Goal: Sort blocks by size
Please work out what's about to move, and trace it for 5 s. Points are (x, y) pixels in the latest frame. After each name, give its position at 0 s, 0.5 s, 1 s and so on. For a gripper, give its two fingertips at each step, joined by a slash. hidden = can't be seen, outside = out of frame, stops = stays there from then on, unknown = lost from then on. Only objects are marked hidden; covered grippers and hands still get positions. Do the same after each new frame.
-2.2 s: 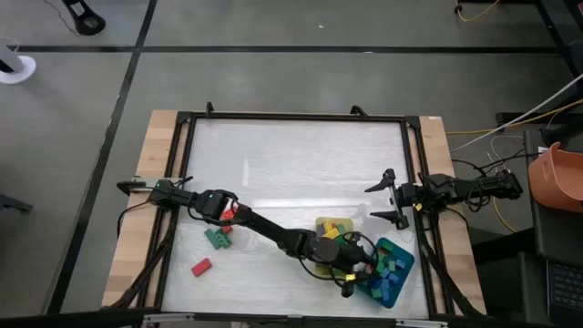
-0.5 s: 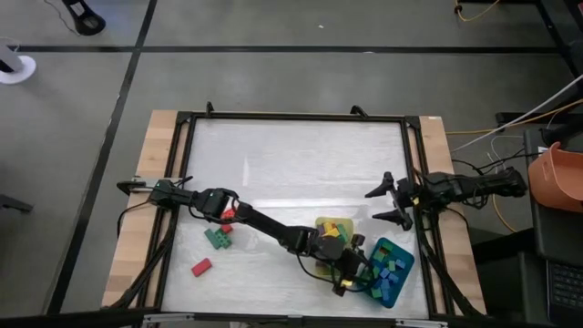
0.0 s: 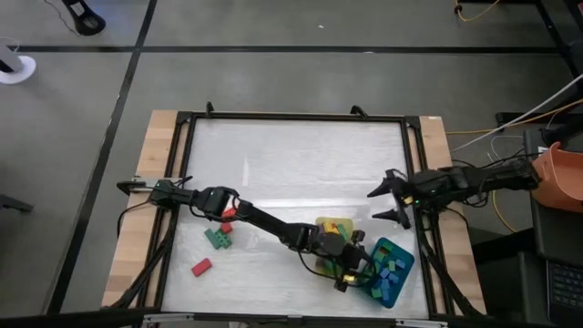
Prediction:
robot's left gripper: (377, 265)/(374, 276) (377, 262)/(374, 273) (377, 262)/(374, 273) (377, 262)/(374, 273) (377, 263)/(374, 274) (377, 265)/(374, 276) (376, 268)/(373, 279) (377, 268)/(375, 279) (369, 252)/(368, 263) (343, 208)/(344, 219) (285, 186)/(289, 196)
robot's right gripper: (372, 216)/(368, 196) (369, 231)/(363, 213) (376, 247)/(369, 226) (369, 262)/(364, 239) (375, 271)/(368, 250) (377, 267)/(370, 245) (372, 261)/(366, 239) (378, 270)/(370, 248) (373, 258)/(366, 235) (361, 224)/(356, 201) (361, 210)/(356, 190)

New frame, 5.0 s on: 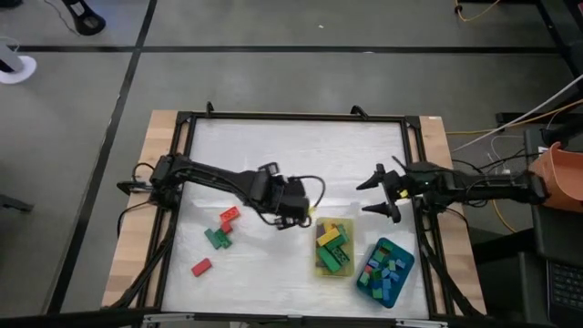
bright red studded brick: (230, 215) hidden hidden hidden hidden hidden (267, 209) (294, 205) (331, 231) (326, 241) (326, 241)
robot's left gripper: (285, 186)/(289, 196) (258, 202)/(261, 212) (222, 206)/(225, 216) (226, 199)/(230, 208) (231, 207)/(236, 215) (230, 208)/(235, 216) (241, 210)/(244, 215) (297, 201)/(298, 206) (337, 226)/(337, 235) (333, 226)/(333, 238) (259, 218)/(265, 227)

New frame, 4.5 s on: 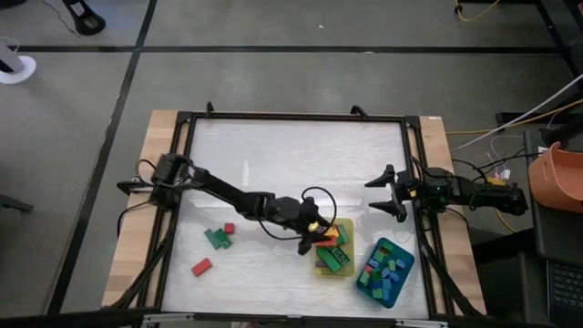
red square block: (230, 228) (230, 228) (230, 228) hidden hidden hidden (322, 229) (340, 239) (358, 249) (376, 259) (379, 260)
robot's left gripper: (333, 226)/(333, 238) (259, 218)/(265, 227) (227, 221)/(237, 227) (225, 225)/(236, 230) (227, 227)/(237, 231) (267, 235)/(271, 237) (321, 229)/(323, 233) (367, 243)/(366, 251) (385, 249)/(383, 257) (387, 252)/(384, 264) (369, 237)/(366, 249)

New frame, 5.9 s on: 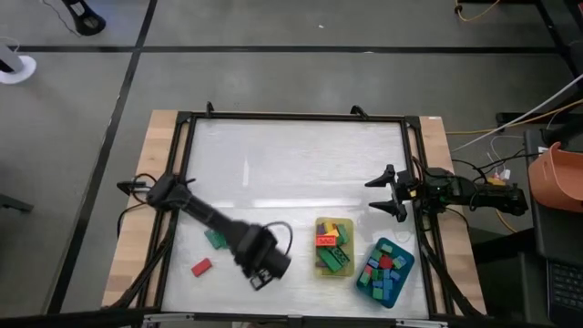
long red block: (201, 267) (201, 267) (201, 267) (197, 264) (195, 262) (208, 277) (212, 281) (216, 283) stops
robot's left gripper: (244, 253)/(250, 262) (210, 267)/(214, 276) (202, 269)/(206, 278) (195, 264)/(198, 273) (194, 263)/(197, 272) (207, 276)/(210, 286) (217, 283)/(220, 292) (213, 282)/(217, 291) (209, 280)/(213, 289) (215, 280)/(218, 289) (218, 274)/(222, 283)

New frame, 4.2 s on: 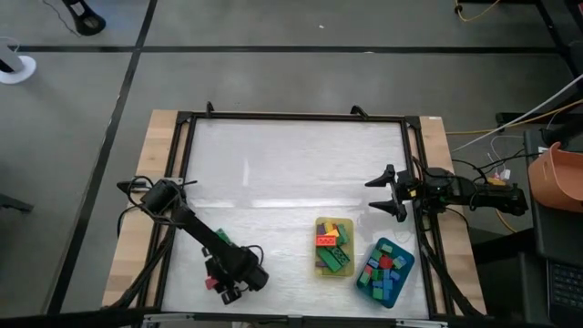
long red block: (215, 281) (217, 281) (218, 281) hidden hidden hidden hidden hidden hidden (324, 266) (324, 266)
robot's left gripper: (209, 276)/(213, 285) (214, 279)/(218, 288) (221, 273)/(224, 282) (224, 271)/(227, 280) (229, 271)/(233, 280) (238, 274)/(241, 281) (261, 266)/(263, 273) (313, 265)/(314, 273) (336, 250)/(337, 258) (310, 244)/(314, 256) (228, 229)/(235, 239)

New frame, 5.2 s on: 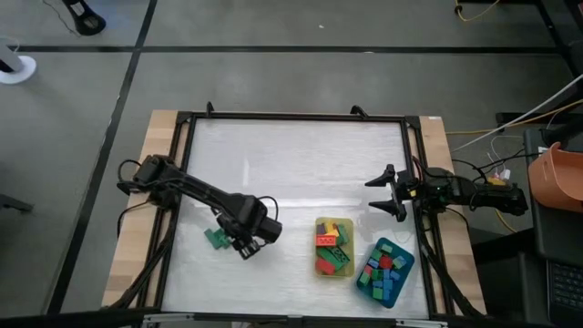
green studded brick: (223, 238) hidden hidden hidden hidden hidden (291, 238) (304, 243) (324, 251) (333, 255) (333, 255)
robot's left gripper: (226, 229)/(233, 240) (218, 233)/(229, 237) (218, 242)/(230, 241) (219, 239)/(231, 238) (219, 238)/(230, 237) (221, 237)/(229, 237) (253, 238)/(259, 239) (308, 230)/(310, 233) (332, 246)/(333, 253) (320, 247)/(323, 258) (247, 235)/(253, 245)

